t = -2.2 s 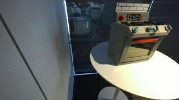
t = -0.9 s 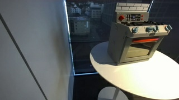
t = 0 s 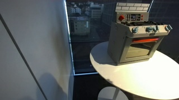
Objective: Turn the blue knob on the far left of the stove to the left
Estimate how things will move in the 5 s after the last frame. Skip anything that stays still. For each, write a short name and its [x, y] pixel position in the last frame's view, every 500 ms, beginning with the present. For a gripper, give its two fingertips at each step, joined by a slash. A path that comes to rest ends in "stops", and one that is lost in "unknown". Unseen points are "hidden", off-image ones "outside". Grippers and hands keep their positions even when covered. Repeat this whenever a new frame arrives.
gripper: outside outside outside [177, 12]/[158, 8] [162, 20]/[146, 15] [152, 23]/[138, 18] [147, 25]/[134, 20] [144, 27]/[132, 21] [142, 28]/[130, 22] [139, 29]/[128, 22] [137, 29]/[128, 23]

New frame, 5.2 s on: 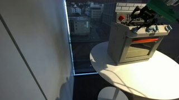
gripper: [137, 29]/[129, 24] [137, 29]/[130, 25] [137, 30]/[131, 26] [137, 29]/[134, 27] [137, 29]/[135, 28] [137, 29]/[135, 28] [137, 29]/[136, 28] [138, 29]/[136, 28] [139, 28]/[137, 28] [147, 28]/[144, 27] [157, 26]/[145, 25]

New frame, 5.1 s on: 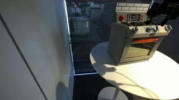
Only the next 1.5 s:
gripper: [160, 26]/[147, 25] [172, 28]/[157, 27] outside/[175, 31] outside

